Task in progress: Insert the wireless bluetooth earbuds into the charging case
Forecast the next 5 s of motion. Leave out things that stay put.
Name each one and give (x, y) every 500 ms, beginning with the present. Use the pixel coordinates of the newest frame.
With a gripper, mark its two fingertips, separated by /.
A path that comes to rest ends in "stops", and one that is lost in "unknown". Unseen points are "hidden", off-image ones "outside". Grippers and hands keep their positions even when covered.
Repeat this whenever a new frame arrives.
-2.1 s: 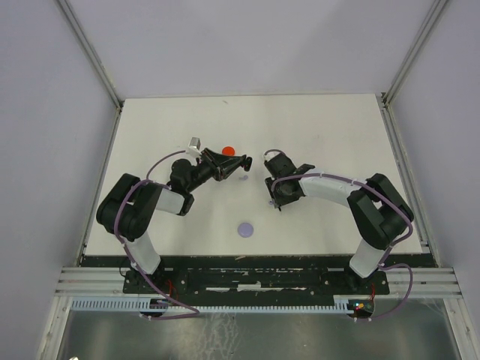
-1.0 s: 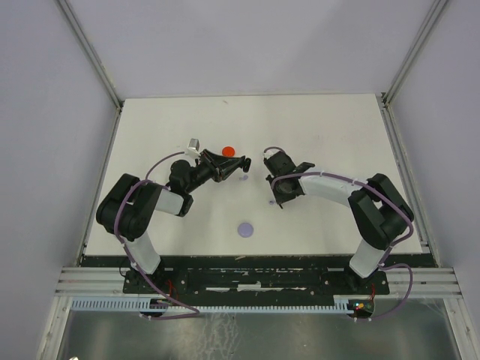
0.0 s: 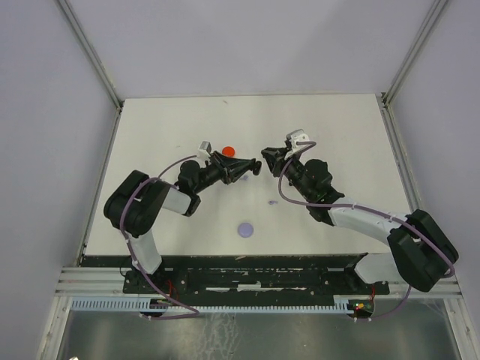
black charging case: (256, 167) (257, 163) (258, 162) (258, 162) (258, 162) (261, 158) (261, 161) (263, 164) (264, 166) (264, 166) (258, 165)
robot's left gripper: (251, 164)/(251, 162) (254, 161)/(253, 158) (254, 159)/(254, 157) (254, 159)/(254, 157) (254, 159)/(254, 156) (255, 155)/(254, 152) (255, 159)/(255, 156) (258, 162)/(259, 160) stops
robot's right gripper: (262, 150)/(266, 149) (258, 153)/(261, 151) (259, 158)/(262, 156) (259, 158)/(262, 156) (259, 159)/(262, 157) (259, 162)/(269, 154) (271, 128)/(292, 123) (281, 163)/(300, 158) (274, 168)/(291, 162) (269, 171)/(285, 165) (266, 173)/(283, 166)

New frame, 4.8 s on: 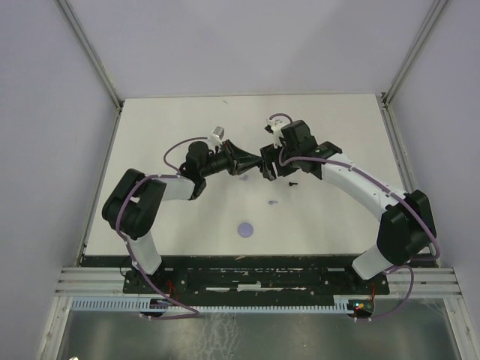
black charging case: (263, 165) (247, 164) (245, 164) (244, 163) (244, 163) (244, 163) (244, 163) (244, 164) (244, 164) (244, 164) (252, 166)
black earbud: (293, 184) (293, 184) (293, 184) (293, 184) (294, 183) (295, 183) (296, 183) (296, 183) (296, 183) (295, 178) (288, 153)
robot's left gripper: (260, 162)/(261, 159) (240, 163)/(241, 160) (239, 162)/(239, 159) (239, 161)/(239, 158) (239, 161)/(239, 158) (239, 161)/(238, 158) (238, 161)/(238, 158) (238, 161)/(237, 159) (238, 161)/(237, 159) (238, 162)/(238, 159) (247, 164)/(247, 161)
robot's right gripper: (264, 175)/(280, 167) (277, 178)/(294, 171) (283, 185)/(298, 175) (288, 185)/(302, 175) (290, 185)/(304, 175) (292, 181)/(306, 173) (292, 180)/(302, 175) (291, 181)/(299, 177) (293, 180)/(298, 178) (293, 178)/(296, 177) (288, 148)/(291, 147)

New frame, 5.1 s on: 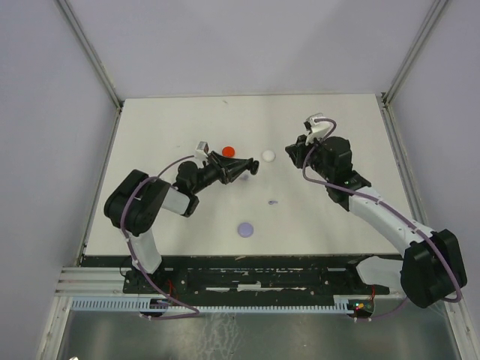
black charging case: (253, 166) (262, 168) (265, 167) (265, 164) (265, 164) (265, 164) (266, 163) (264, 159) stops
black earbud: (287, 149) (271, 153) (265, 156) (265, 157) (266, 158) (266, 158) hidden hidden hidden hidden hidden
robot's left gripper: (249, 164)/(248, 161) (260, 165)/(260, 162) (260, 165)/(260, 162) (261, 161)/(261, 159) (261, 161)/(261, 159) (261, 162)/(261, 159) (262, 161)/(262, 158) (259, 157)/(258, 154) stops
robot's right gripper: (286, 147)/(289, 146) (266, 152)/(268, 150) (265, 153)/(268, 151) (265, 155)/(267, 153) (265, 156)/(267, 154) (265, 157)/(268, 155) (268, 156)/(278, 149) (282, 158)/(307, 152) (267, 175)/(290, 166) (261, 171)/(284, 162) (267, 165)/(291, 157)

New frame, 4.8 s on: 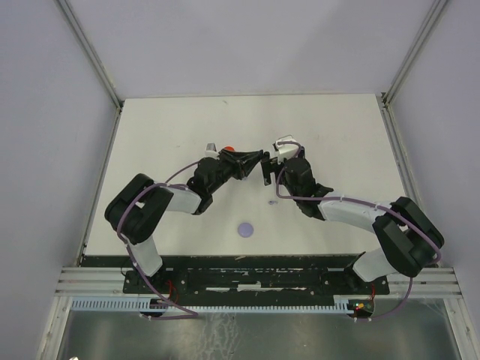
black charging case: (265, 158) (265, 159) (263, 152) (258, 157) (254, 161) (251, 161) (251, 161) (251, 161) hidden hidden hidden
purple charging case: (245, 229) (245, 229) (245, 229) (245, 229) (245, 229) (245, 229) hidden hidden hidden (251, 189) (251, 188)
robot's left gripper: (260, 157)/(260, 153) (259, 159)/(259, 156) (258, 148)/(259, 145) (253, 159)/(255, 156) (248, 160)/(250, 157) (239, 160)/(245, 153) (221, 149)/(227, 142) (213, 161)/(218, 153) (216, 170)/(220, 163) (232, 175)/(236, 170) (249, 185)/(251, 182)
robot's right gripper: (265, 166)/(289, 158) (272, 162)/(297, 155) (285, 169)/(311, 163) (284, 178)/(308, 170) (268, 192)/(288, 181) (253, 220)/(268, 204) (244, 235)/(258, 219) (242, 235)/(252, 223) (243, 228)/(251, 217) (249, 197)/(257, 186) (249, 197)/(255, 185)

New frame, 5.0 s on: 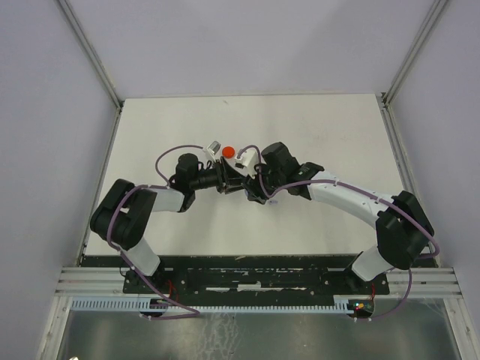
purple charging case: (251, 188) (253, 188) (255, 188) (256, 189) (257, 189) (257, 189) (256, 180) (255, 170) (256, 164) (259, 162) (260, 160)
robot's left gripper: (248, 185)/(251, 182) (252, 186)/(254, 183) (255, 187)/(257, 184) (257, 189)/(258, 188) (258, 190)/(260, 187) (259, 194)/(260, 192) (260, 189)/(262, 188) (255, 170)/(256, 167) (257, 166)/(257, 163) (260, 164)/(260, 161) (262, 160)/(262, 158)
robot's right gripper: (249, 197)/(255, 185) (252, 197)/(258, 185) (254, 196)/(260, 185) (255, 198)/(262, 187) (256, 198)/(262, 186) (256, 197)/(262, 185) (257, 190)/(270, 173) (276, 160)/(291, 161) (266, 153)/(275, 159) (265, 154)/(270, 159) (264, 156)/(267, 160)

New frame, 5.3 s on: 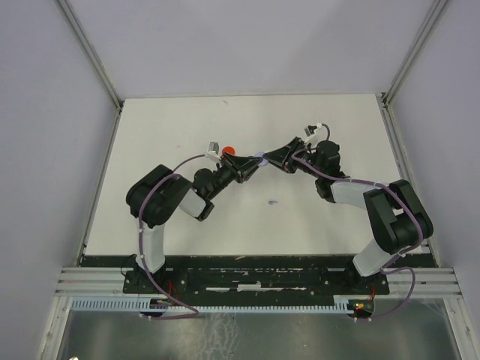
purple charging case: (261, 159) (261, 158) (259, 159) (259, 165) (259, 166) (259, 168) (259, 168) (255, 168) (251, 167) (247, 167) (247, 171)
robot's left gripper: (262, 161)/(262, 158) (263, 159)/(263, 156) (254, 156)/(253, 152) (255, 158)/(254, 154) (255, 160)/(254, 156) (257, 166)/(257, 162) (257, 165)/(257, 163) (257, 165)/(257, 163) (247, 164)/(247, 162) (242, 164)/(243, 162) (242, 169)/(243, 167)
robot's right gripper: (263, 156)/(266, 159) (264, 155)/(266, 157) (263, 156)/(265, 158) (263, 162)/(264, 164) (262, 163)/(263, 165) (262, 164)/(263, 165) (262, 164)/(263, 165) (260, 161)/(264, 166) (261, 155)/(280, 154) (260, 173)/(283, 166) (259, 169)/(282, 163)

